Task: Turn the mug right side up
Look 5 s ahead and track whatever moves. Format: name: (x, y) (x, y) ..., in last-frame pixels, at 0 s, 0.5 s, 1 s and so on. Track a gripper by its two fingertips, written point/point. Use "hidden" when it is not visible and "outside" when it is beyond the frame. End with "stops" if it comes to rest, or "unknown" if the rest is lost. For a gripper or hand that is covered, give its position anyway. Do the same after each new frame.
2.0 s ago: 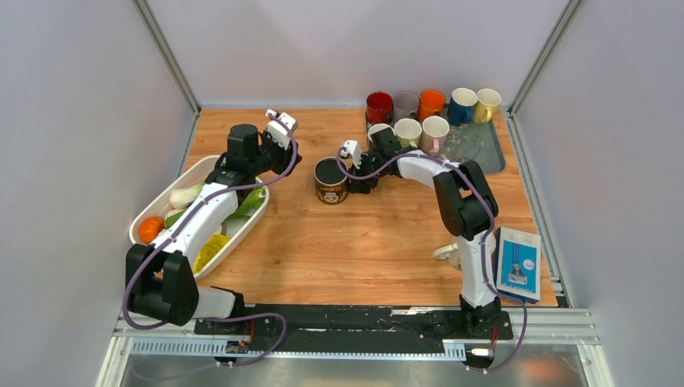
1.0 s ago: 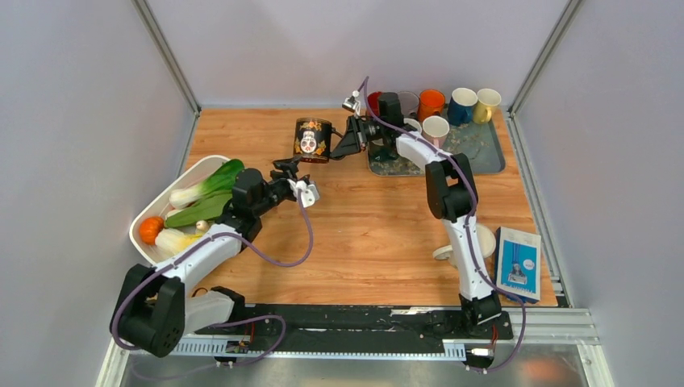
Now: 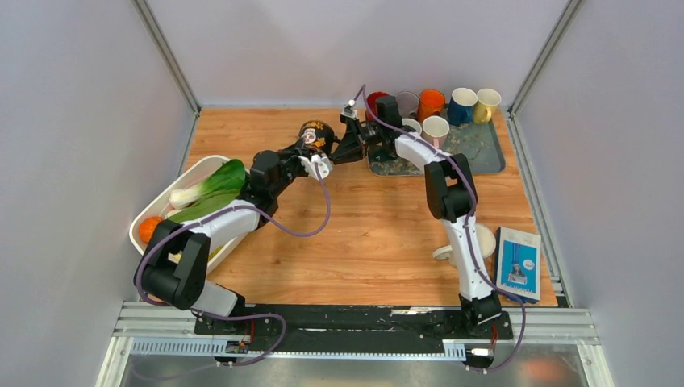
black skull mug with red interior: (317, 138) (315, 161) (312, 184) (316, 182) (316, 184) (322, 186) (338, 187) (423, 154) (476, 132) (481, 133) (472, 129)
robot's left gripper: (304, 142)/(304, 142) (293, 156)/(293, 156) (297, 170)/(297, 170) (302, 168)/(302, 168) (304, 172)/(304, 172) (311, 170)/(311, 170) (305, 150)/(315, 158) (303, 130)/(314, 137) (305, 126)/(315, 133) (301, 131)/(312, 138) (299, 133)/(310, 140)
robot's right gripper: (334, 157)/(334, 161) (338, 147)/(336, 158) (334, 125)/(332, 124) (349, 113)/(359, 80) (345, 180)/(338, 158) (347, 182)/(341, 169) (359, 188)/(358, 184) (431, 164)/(433, 160) (494, 153)/(498, 152) (489, 153)/(493, 152) (474, 147)/(478, 146)

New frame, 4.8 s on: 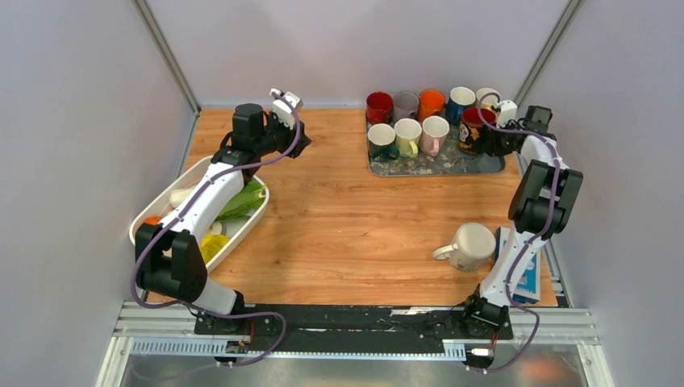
cream floral mug with green interior: (469, 247) (469, 247) (469, 247) (469, 247) (469, 247) (469, 247) (469, 247) (469, 247) (456, 246) (401, 230) (378, 215)
robot's left gripper: (300, 133)/(310, 140) (299, 134)/(310, 141) (299, 134)/(309, 142) (299, 136)/(309, 143) (300, 136)/(310, 144) (300, 137)/(310, 144) (303, 139)/(312, 146) (309, 142)/(317, 148) (309, 140)/(317, 147) (305, 147)/(313, 155) (303, 164)/(311, 172)
robot's right gripper: (482, 148)/(485, 147) (472, 146)/(475, 144) (480, 146)/(490, 141) (487, 138)/(498, 133) (494, 145)/(506, 139) (499, 136)/(513, 131) (490, 145)/(517, 134) (469, 235)/(483, 214) (453, 238)/(461, 221) (388, 207)/(387, 190) (387, 200)/(387, 178)

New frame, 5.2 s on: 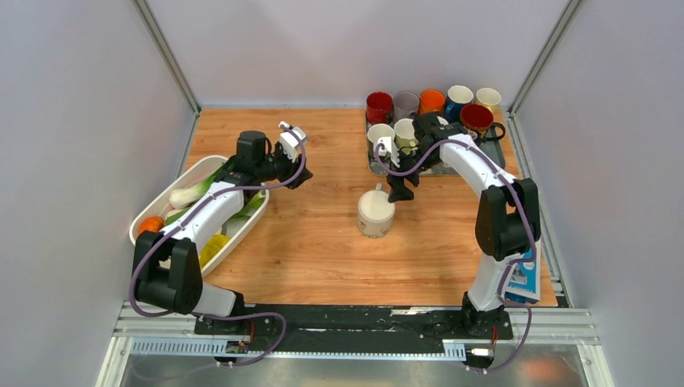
cream floral mug with green interior: (375, 213) (375, 213) (371, 213) (357, 214) (356, 214) (356, 221) (357, 222) (357, 222) (348, 208) (326, 191) (311, 181)
robot's left gripper: (304, 166)/(312, 174) (303, 168)/(311, 176) (302, 167)/(310, 175) (302, 166)/(310, 174) (302, 166)/(310, 173) (300, 166)/(308, 173) (300, 168)/(308, 176) (299, 168)/(307, 176) (295, 169)/(304, 177) (288, 166)/(297, 176) (284, 173)/(293, 185)
robot's right gripper: (389, 201)/(389, 180) (394, 201)/(394, 178) (407, 214)/(408, 199) (377, 214)/(379, 198) (380, 200)/(371, 173) (384, 221)/(372, 203) (385, 223)/(380, 205) (382, 224)/(380, 212) (378, 221)/(377, 218) (361, 197)/(360, 194) (340, 196)/(340, 194)

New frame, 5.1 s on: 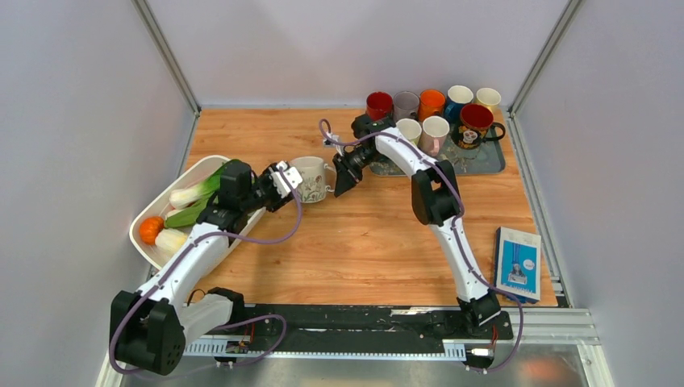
cream floral mug with green interior: (310, 180) (306, 169) (308, 160) (309, 159) (310, 156) (310, 156) (307, 163) (303, 170) (305, 180) (312, 199) (317, 204)
robot's left gripper: (284, 177)/(292, 191) (290, 192)/(294, 208) (293, 174)/(295, 188) (293, 163)/(295, 169) (296, 163)/(296, 163) (296, 163)/(297, 165) (295, 162)/(295, 163) (292, 168)/(292, 168) (289, 170)/(289, 170) (305, 187)/(305, 187) (308, 192)/(308, 192)
robot's right gripper: (336, 195)/(337, 193) (327, 187)/(328, 187) (326, 182)/(327, 182) (326, 181)/(327, 181) (328, 179)/(328, 180) (328, 181)/(328, 182) (325, 190)/(325, 191) (319, 189)/(320, 191) (320, 163)/(325, 148) (354, 163)/(361, 134) (355, 198)/(350, 176)

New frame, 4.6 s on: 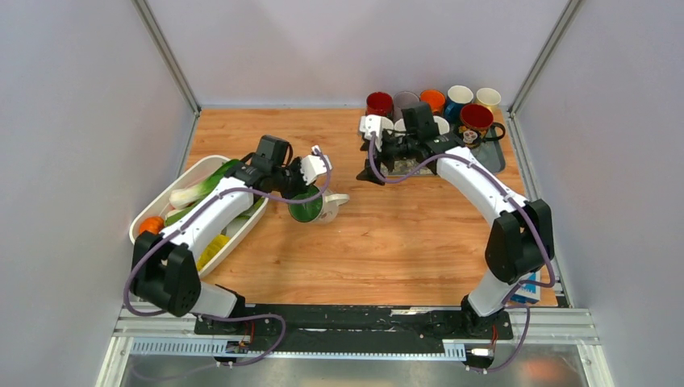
cream floral mug with green interior: (314, 204) (318, 204) (321, 207) (325, 211) (333, 210) (363, 201) (420, 176) (468, 155) (466, 149) (457, 150) (460, 150)
robot's left gripper: (306, 190)/(306, 190) (308, 194)/(308, 194) (311, 195)/(312, 195) (314, 197)/(316, 199) (313, 191)/(317, 194) (293, 146)/(298, 149) (301, 138)/(307, 141) (301, 138)/(307, 141) (298, 144)/(303, 147) (297, 143)/(302, 147) (292, 141)/(304, 149)
robot's right gripper: (356, 177)/(360, 150) (353, 206)/(347, 185) (347, 209)/(342, 197) (349, 213)/(346, 205) (348, 215)/(346, 212) (389, 210)/(389, 206) (458, 189)/(460, 186) (481, 170)/(483, 168) (478, 164)/(480, 162) (468, 166)/(477, 157) (479, 131)/(507, 121)

